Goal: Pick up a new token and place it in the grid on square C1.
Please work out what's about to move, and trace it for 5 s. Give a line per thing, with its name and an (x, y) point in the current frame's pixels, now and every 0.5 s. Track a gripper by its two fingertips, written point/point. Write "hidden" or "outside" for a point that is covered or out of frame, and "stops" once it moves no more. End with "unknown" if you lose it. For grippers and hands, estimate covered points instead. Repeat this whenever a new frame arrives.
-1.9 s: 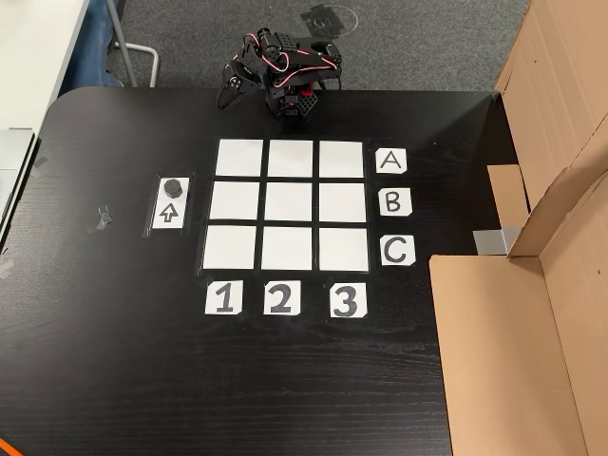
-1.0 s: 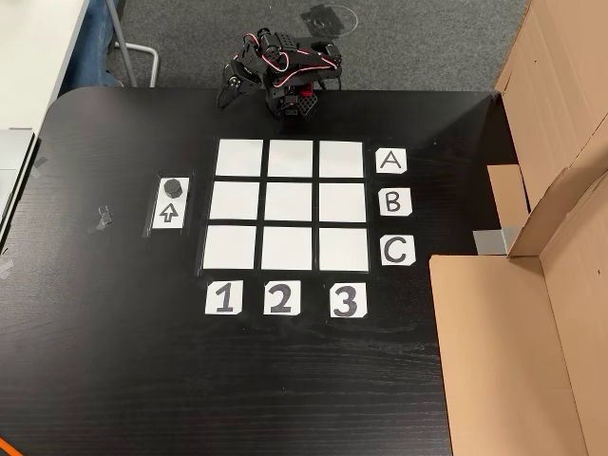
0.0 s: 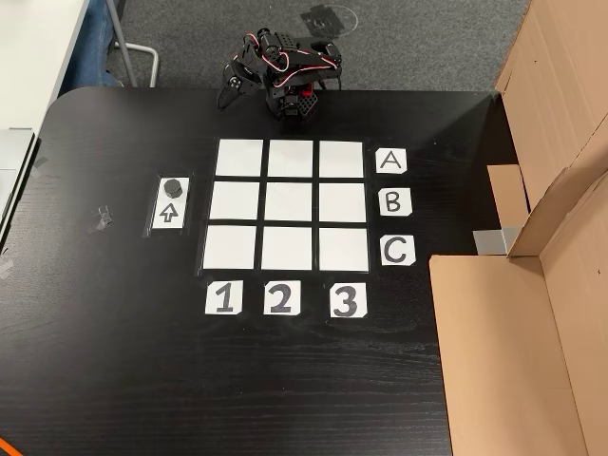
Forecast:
gripper: (220, 110)/(219, 109) (220, 113)/(206, 109) (205, 100)/(186, 94) (190, 101)/(163, 96) (188, 114)/(146, 115) (182, 121)/(137, 126) (176, 141)/(131, 153) (188, 152)/(143, 173) (182, 161)/(135, 182) (186, 171)/(140, 194) (188, 179)/(143, 202)

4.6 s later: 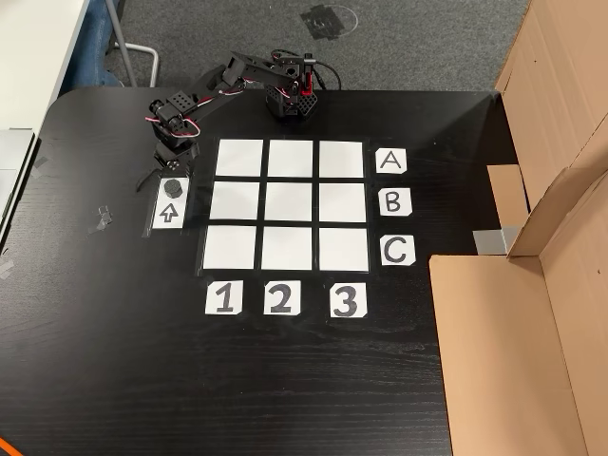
dark round token: (173, 188) (175, 187) (177, 185) (175, 182) (170, 174) (182, 181) (206, 197) (216, 208) (221, 220) (221, 225) (219, 242)
gripper: (187, 172)/(142, 196) (188, 179)/(143, 203) (188, 185)/(163, 196) (182, 184)/(170, 188) (177, 175)/(165, 180) (188, 182)/(177, 187) (216, 196)/(206, 204) (224, 208)/(214, 215) (229, 220)/(220, 228) (229, 226)/(220, 233) (232, 227)/(218, 239)

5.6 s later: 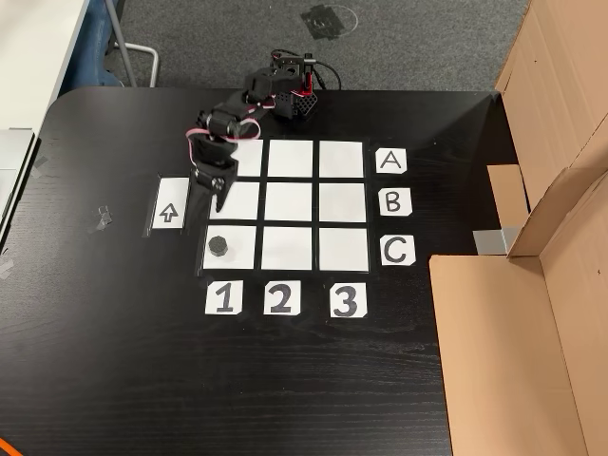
gripper: (217, 213)/(191, 228) (175, 158)/(140, 159) (139, 74)/(102, 52) (134, 40)/(99, 10) (160, 55)/(126, 30) (182, 70)/(172, 62) (204, 85)/(204, 85) (216, 98)/(216, 98) (220, 104)/(220, 104) stops

